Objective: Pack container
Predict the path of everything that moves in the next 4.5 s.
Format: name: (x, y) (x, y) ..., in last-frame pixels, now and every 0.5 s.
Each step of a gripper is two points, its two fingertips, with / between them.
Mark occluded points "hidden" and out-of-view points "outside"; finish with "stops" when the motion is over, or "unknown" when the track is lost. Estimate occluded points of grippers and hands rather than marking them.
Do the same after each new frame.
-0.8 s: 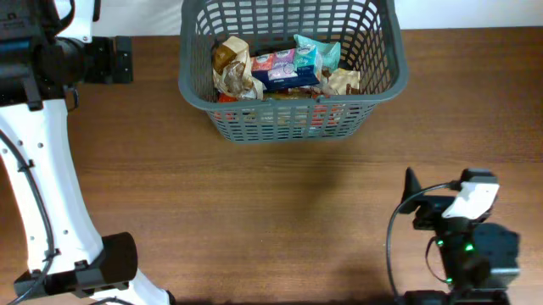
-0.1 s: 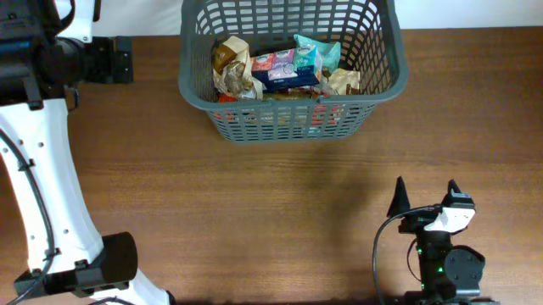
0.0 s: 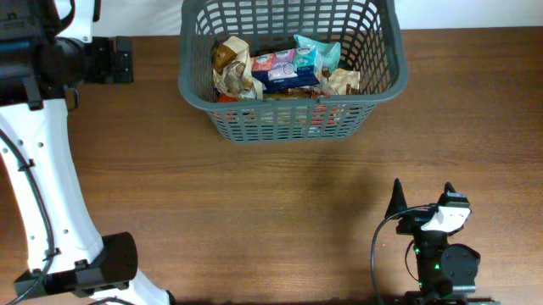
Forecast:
left gripper: outside outside outside (80, 107)/(151, 107) (135, 180)/(190, 180) (144, 187)/(196, 187) stops

